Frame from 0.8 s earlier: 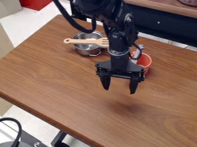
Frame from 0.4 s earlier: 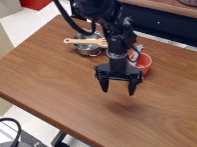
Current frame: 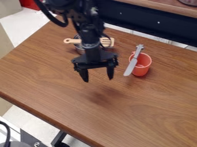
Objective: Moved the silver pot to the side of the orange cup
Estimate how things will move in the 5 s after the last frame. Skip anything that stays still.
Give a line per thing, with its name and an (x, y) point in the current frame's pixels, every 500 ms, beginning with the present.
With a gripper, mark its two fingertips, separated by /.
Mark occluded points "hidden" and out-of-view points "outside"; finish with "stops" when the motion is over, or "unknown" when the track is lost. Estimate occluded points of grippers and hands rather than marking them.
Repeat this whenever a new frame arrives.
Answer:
silver pot: (89, 43) (89, 43) (89, 43) (89, 43) (89, 43) (89, 43) (89, 43) (90, 45) (91, 46) (91, 49) (87, 60)
wooden slotted spatula: (90, 42) (90, 42) (90, 42) (90, 42) (90, 42) (90, 42) (90, 43) (91, 44) (91, 46) (92, 49) (89, 58)
black robot gripper: (87, 82)/(110, 79) (84, 75)/(103, 68) (81, 68)/(96, 56) (78, 62)/(89, 47) (78, 62)/(88, 48) (77, 63)/(86, 48) (77, 62)/(85, 50) (79, 61)/(86, 53) (81, 61)/(86, 55) (83, 61)/(86, 59) (74, 71)/(77, 68)

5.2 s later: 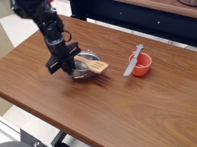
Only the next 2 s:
silver pot: (85, 65) (85, 77) (95, 87) (100, 90) (101, 90)
wooden slotted spatula: (87, 62) (88, 73) (99, 81) (105, 84) (106, 83)
black robot gripper: (70, 75)/(73, 72) (67, 88)/(72, 85) (75, 98)/(80, 95) (76, 102)/(90, 95) (75, 101)/(96, 92)

